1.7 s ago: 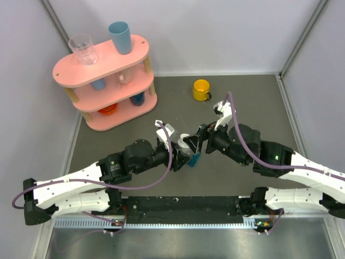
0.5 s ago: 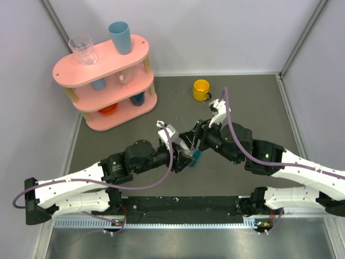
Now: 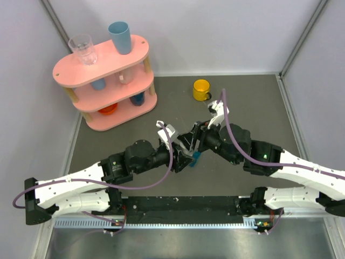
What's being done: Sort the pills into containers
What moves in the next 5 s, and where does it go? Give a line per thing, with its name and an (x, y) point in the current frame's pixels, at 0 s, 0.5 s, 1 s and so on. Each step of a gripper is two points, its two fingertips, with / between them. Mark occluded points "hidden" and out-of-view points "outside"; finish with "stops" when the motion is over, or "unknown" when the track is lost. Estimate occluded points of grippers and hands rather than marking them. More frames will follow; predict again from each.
white pill bottle: (184, 151) (184, 151) (184, 151) (184, 154) (187, 165) (189, 176) (189, 170) (188, 156) (187, 151) (185, 149) (186, 153)
white bottle cap: (185, 140) (185, 140) (185, 140) (185, 142) (188, 153) (192, 165) (192, 159) (190, 145) (189, 140) (188, 138) (188, 141)
robot's left gripper: (186, 150)/(194, 158) (186, 150)/(194, 158) (186, 149)/(193, 157) (186, 151)/(193, 160) (194, 164)/(195, 176) (199, 180)/(195, 193) (196, 170)/(195, 183) (192, 151)/(197, 162) (190, 149)/(196, 160) (188, 147)/(195, 157) (188, 147)/(195, 157)
robot's right gripper: (179, 136)/(190, 132) (179, 136)/(189, 133) (180, 137)/(188, 134) (180, 140)/(186, 137) (182, 154)/(185, 147) (187, 174)/(185, 164) (192, 163)/(194, 147) (188, 137)/(198, 129) (185, 135)/(195, 129) (183, 136)/(192, 131) (183, 136)/(189, 132)

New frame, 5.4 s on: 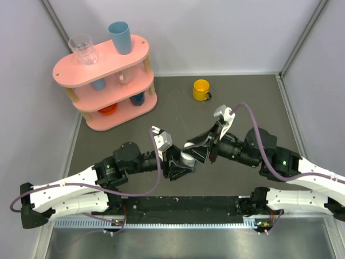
white pill bottle: (187, 160) (190, 177) (190, 180) (189, 172) (188, 164) (183, 152) (182, 148) stops
white bottle cap: (189, 147) (194, 167) (194, 169) (193, 161) (192, 153) (185, 141) (183, 137) stops
robot's left gripper: (192, 158)/(195, 169) (199, 178)/(195, 191) (199, 180)/(194, 193) (199, 179)/(195, 192) (196, 170)/(196, 183) (184, 147)/(191, 158) stops
robot's right gripper: (183, 148)/(187, 142) (188, 171)/(188, 161) (188, 174)/(187, 163) (189, 177)/(186, 160) (188, 168)/(188, 150) (185, 134)/(197, 125) (181, 131)/(194, 124) (177, 133)/(189, 127) (176, 134)/(186, 129) stops

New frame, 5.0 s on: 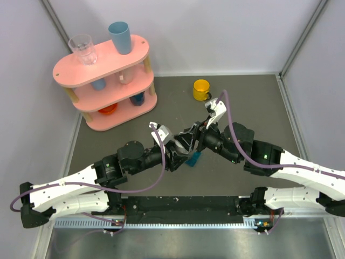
white pill bottle: (182, 148) (182, 147) (181, 147) (180, 148) (182, 156) (183, 166) (184, 177) (185, 176) (186, 174) (186, 168) (187, 166)
white bottle cap: (183, 137) (183, 137) (182, 137) (182, 137) (183, 143) (185, 155) (186, 167) (192, 159) (198, 150) (200, 143) (192, 149)
robot's left gripper: (183, 146)/(190, 156) (182, 146)/(190, 155) (182, 146)/(189, 155) (182, 147)/(189, 156) (185, 153)/(190, 164) (191, 167)/(191, 180) (193, 177)/(189, 191) (193, 180)/(189, 194) (194, 176)/(191, 190) (188, 168)/(190, 180) (190, 165)/(192, 177)
robot's right gripper: (175, 135)/(184, 130) (176, 135)/(183, 131) (177, 134)/(182, 131) (176, 136)/(181, 132) (177, 143)/(181, 138) (179, 159)/(180, 152) (182, 172)/(180, 163) (182, 176)/(179, 167) (190, 161)/(189, 152) (194, 142)/(198, 136) (186, 150)/(190, 145)

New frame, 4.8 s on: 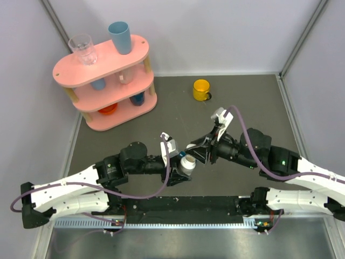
white pill bottle: (187, 166) (187, 165) (187, 164) (185, 162) (185, 161) (183, 159) (185, 159) (182, 158) (182, 160) (181, 163) (184, 163)
white bottle cap: (192, 148) (191, 152) (191, 153) (191, 151) (192, 149) (194, 147) (195, 142) (208, 134) (213, 141) (217, 149) (220, 149)
robot's left gripper: (189, 166)/(191, 178) (191, 164)/(194, 175) (190, 163)/(193, 175) (188, 161)/(191, 173) (187, 160)/(191, 171) (186, 157)/(189, 169) (187, 159)/(190, 171) (185, 157)/(188, 169) (183, 167)/(187, 178) (181, 163)/(185, 171) (185, 165)/(189, 173)
robot's right gripper: (186, 149)/(190, 143) (185, 153)/(188, 148) (186, 153)/(189, 148) (186, 151)/(190, 145) (187, 149)/(190, 144) (189, 147)/(193, 142) (190, 142)/(195, 137) (203, 132)/(208, 128) (208, 144)/(213, 141) (213, 148)/(218, 146) (216, 149)/(223, 147)

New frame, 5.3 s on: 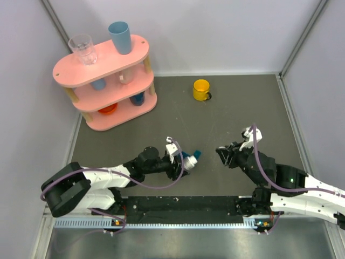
white bottle cap: (222, 149) (221, 151) (222, 152) (222, 153) (222, 154) stops
robot's left gripper: (185, 164)/(190, 172) (182, 165)/(187, 172) (181, 164)/(187, 171) (180, 165)/(186, 172) stops
robot's right gripper: (218, 148)/(224, 147) (218, 150)/(224, 148) (218, 151)/(225, 149) (218, 152)/(225, 150) (219, 152)/(225, 151) (219, 154)/(225, 152) stops

